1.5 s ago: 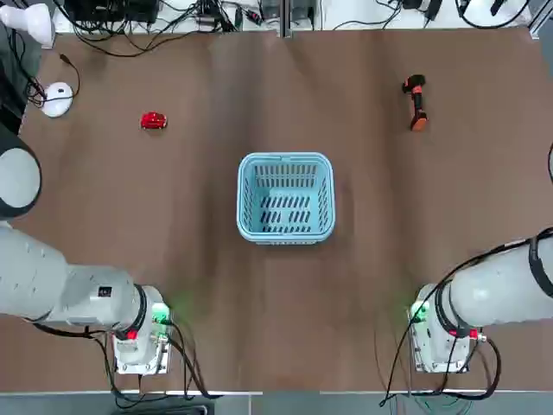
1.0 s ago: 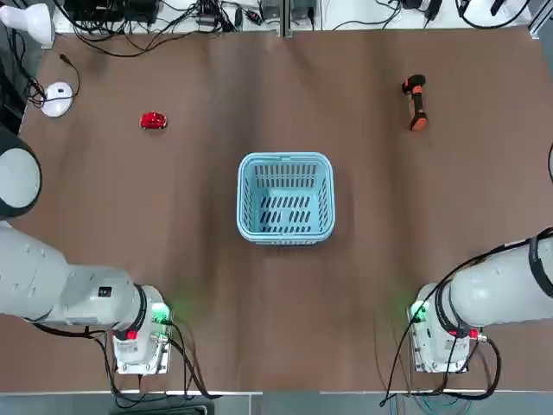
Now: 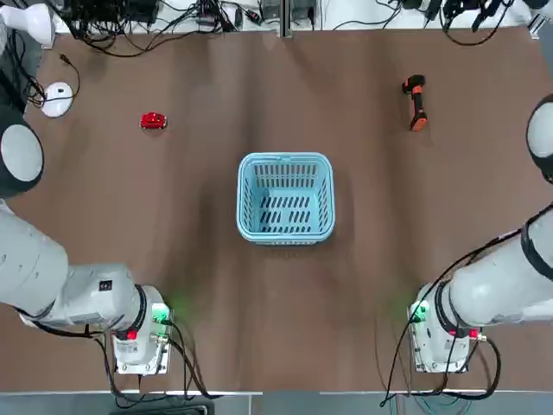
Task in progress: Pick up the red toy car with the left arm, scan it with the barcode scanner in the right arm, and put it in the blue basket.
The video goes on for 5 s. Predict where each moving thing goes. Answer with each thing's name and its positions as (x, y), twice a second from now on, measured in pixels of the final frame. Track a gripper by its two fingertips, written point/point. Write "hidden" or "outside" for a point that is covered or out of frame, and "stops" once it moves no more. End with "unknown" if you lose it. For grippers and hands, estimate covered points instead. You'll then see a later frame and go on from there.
red toy car: (153, 121) (153, 121) (153, 121) (153, 121) (153, 121) (153, 121) (153, 120) (156, 110) (163, 91) (191, 76) (219, 71)
left gripper: (79, 38)/(92, 19) (99, 66)/(111, 46) (119, 94)/(131, 73) (135, 118)/(148, 96) (139, 126)/(151, 105) (143, 133)/(153, 115) (146, 127)/(152, 115) (147, 117)/(154, 105) (154, 99)/(160, 85) (183, 85)/(188, 70) (210, 81)/(215, 66)
right gripper: (446, 29)/(474, 30) (433, 48)/(459, 49) (419, 66)/(444, 69) (408, 84)/(431, 86) (405, 95)/(427, 97) (406, 101)/(426, 103) (408, 106)/(424, 108) (411, 106)/(422, 108) (411, 106)/(421, 108) (409, 105)/(420, 107) (404, 99)/(415, 101)

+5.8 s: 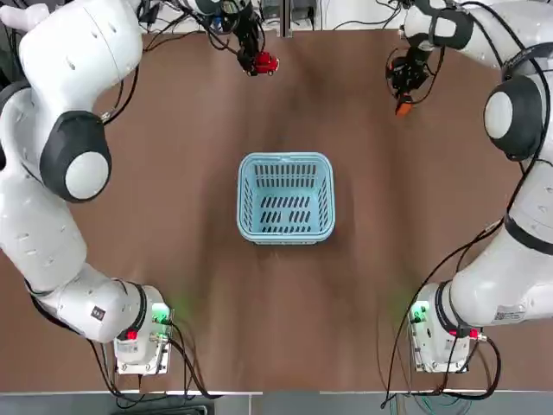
red toy car: (264, 64) (265, 69) (273, 72) (279, 67) (284, 63) (285, 64) (285, 66) (285, 70) (288, 84) (297, 140) (298, 190)
black and orange barcode scanner: (401, 85) (384, 74) (368, 70) (345, 73) (338, 67) (337, 62) (336, 57) (336, 58) (352, 65) (406, 41) (425, 37)
left gripper: (254, 75)/(258, 60) (255, 80)/(258, 64) (263, 83)/(265, 68) (270, 79)/(272, 63) (273, 75)/(276, 59) (274, 76)/(277, 61) (275, 78)/(277, 63) (275, 82)/(277, 66) (277, 95)/(281, 80) (286, 150)/(292, 135) (286, 198)/(294, 184)
right gripper: (396, 89)/(407, 92) (379, 77)/(391, 81) (363, 72)/(374, 77) (341, 74)/(352, 79) (334, 67)/(345, 73) (333, 61)/(344, 67) (332, 56)/(344, 62) (332, 58)/(344, 64) (347, 67)/(358, 72) (401, 44)/(413, 48) (420, 41)/(433, 43)

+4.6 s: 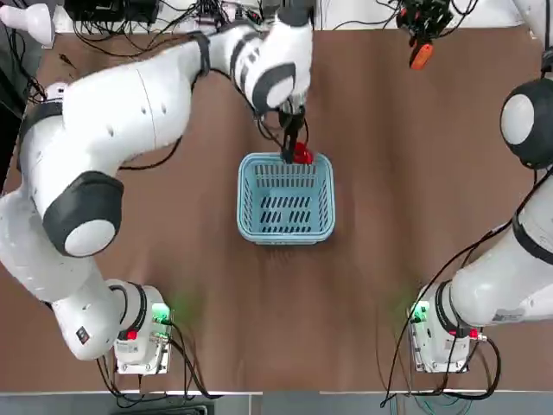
red toy car: (299, 153) (297, 199) (294, 203) (292, 204) stops
black and orange barcode scanner: (417, 35) (427, 37) (426, 58) (425, 70) (423, 76) stops
left gripper: (288, 163)/(294, 148) (286, 207)/(294, 193) (284, 210)/(291, 197) (282, 210)/(290, 197) (281, 208)/(290, 194) (280, 203)/(289, 188) (278, 193)/(286, 177) (277, 182)/(284, 165) (255, 107)/(261, 85) (211, 54)/(221, 31) (168, 15)/(179, 2)
right gripper: (412, 39)/(425, 41) (423, 41)/(435, 43) (422, 63)/(434, 65) (421, 76)/(432, 77) (419, 82)/(430, 83) (417, 86)/(430, 87) (415, 87)/(431, 87) (413, 88)/(433, 88) (416, 66)/(440, 68) (435, 29)/(462, 28) (455, 6)/(486, 4)

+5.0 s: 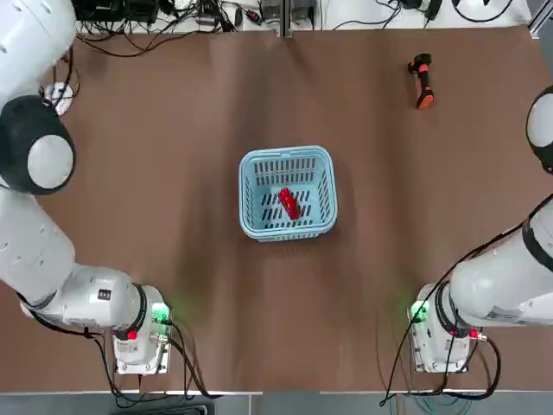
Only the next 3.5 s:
right gripper: (455, 6)/(486, 4) (477, 1)/(509, 3) outside outside outside outside outside outside

